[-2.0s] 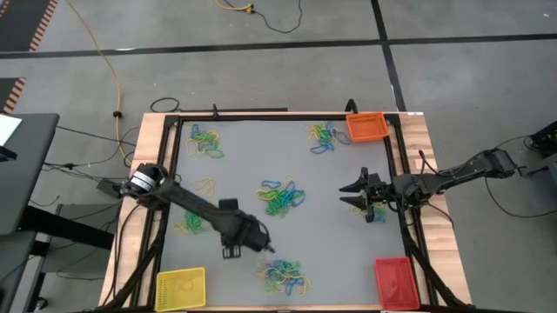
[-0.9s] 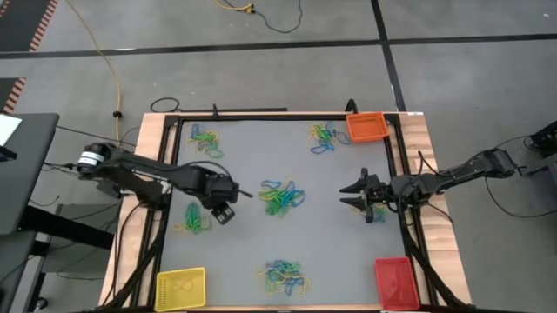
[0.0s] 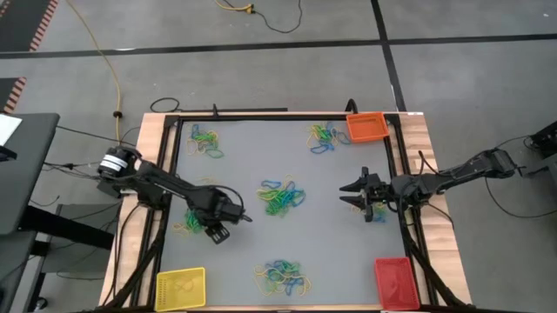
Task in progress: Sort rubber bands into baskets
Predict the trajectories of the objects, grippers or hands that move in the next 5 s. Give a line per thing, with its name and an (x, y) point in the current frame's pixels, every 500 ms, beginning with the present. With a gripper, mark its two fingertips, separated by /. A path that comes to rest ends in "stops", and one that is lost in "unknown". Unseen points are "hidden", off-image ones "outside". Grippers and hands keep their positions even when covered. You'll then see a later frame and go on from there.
robot's left gripper: (206, 225)/(211, 232) (210, 225)/(210, 225) (220, 206)/(220, 206) (218, 208)/(220, 211) (216, 203)/(221, 209) (214, 198)/(218, 204) (219, 200)/(219, 201) (227, 195)/(227, 195) (228, 193)/(232, 201) (232, 200)/(232, 200) (224, 197)/(224, 197)

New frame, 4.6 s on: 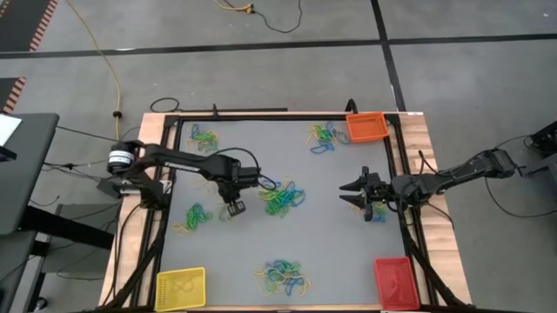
yellow rubber band: (229, 210) hidden hidden hidden hidden hidden hidden hidden (188, 283) stops
robot's left gripper: (232, 198)/(232, 198) (223, 198)/(223, 198) (210, 229)/(210, 229) (185, 257)/(185, 257) (185, 277)/(185, 277) (191, 285)/(191, 285) (188, 290)/(188, 290) (185, 277)/(186, 289) (213, 226)/(215, 241) (242, 184)/(246, 195) (236, 175)/(240, 185)

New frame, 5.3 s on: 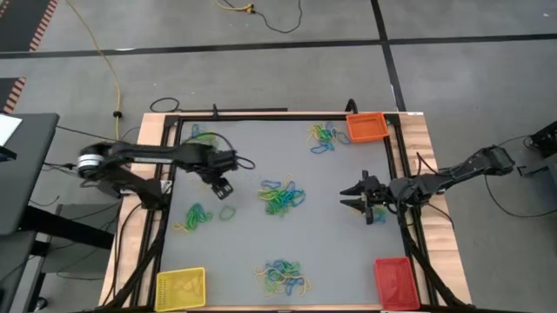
yellow rubber band: (204, 185) hidden hidden hidden hidden hidden hidden hidden hidden (185, 286) (185, 286)
robot's left gripper: (216, 177)/(222, 185) (205, 182)/(213, 188) (208, 184)/(212, 187) (216, 187)/(216, 187) (208, 218)/(208, 218) (181, 263)/(181, 263) (179, 286)/(179, 286) (179, 286)/(180, 290) (179, 247)/(182, 258) (187, 228)/(190, 237) (177, 225)/(182, 232)

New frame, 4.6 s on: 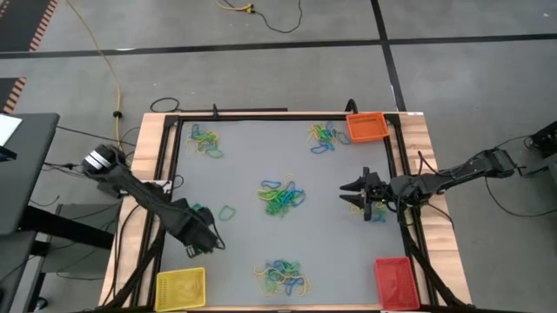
robot's left gripper: (188, 227)/(191, 235) (178, 225)/(182, 232) (176, 229)/(179, 237) (176, 228)/(176, 228) (189, 222)/(189, 222) (199, 247)/(199, 247) (189, 289)/(189, 289) (182, 297)/(182, 297) (183, 287)/(185, 295) (213, 269)/(216, 281) (256, 268)/(256, 279)

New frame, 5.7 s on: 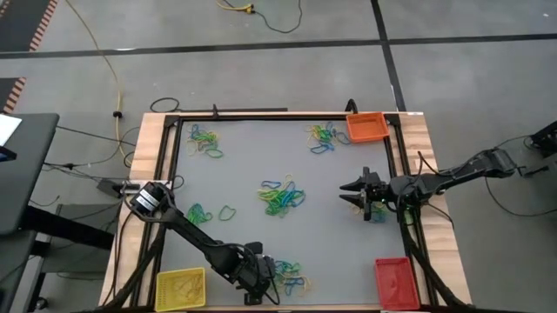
green rubber band: (272, 283) hidden hidden hidden hidden hidden (256, 281) stops
robot's left gripper: (265, 276)/(265, 279) (257, 272)/(257, 272) (260, 264)/(260, 265) (252, 259)/(253, 269) (252, 263)/(253, 267) (244, 256)/(244, 256) (237, 247)/(237, 247) (220, 281)/(220, 281) (194, 300)/(194, 300) (184, 288)/(184, 288) (159, 278)/(159, 278)

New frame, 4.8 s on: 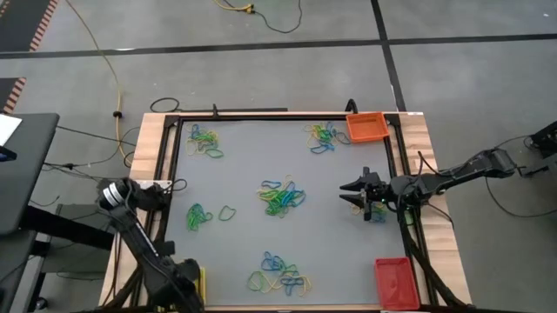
yellow rubber band: (272, 283) (272, 283) (272, 283) (272, 283) (272, 283) (272, 283) (272, 283) hidden hidden (264, 256) (243, 269)
robot's left gripper: (159, 276)/(159, 276) (172, 285)/(172, 285) (183, 293)/(183, 295) (203, 271)/(204, 285) (256, 267)/(255, 281) (268, 272)/(266, 283) (271, 275)/(267, 285) (275, 281)/(271, 289) (270, 280)/(270, 280) (263, 261)/(263, 261) (221, 278)/(221, 278)

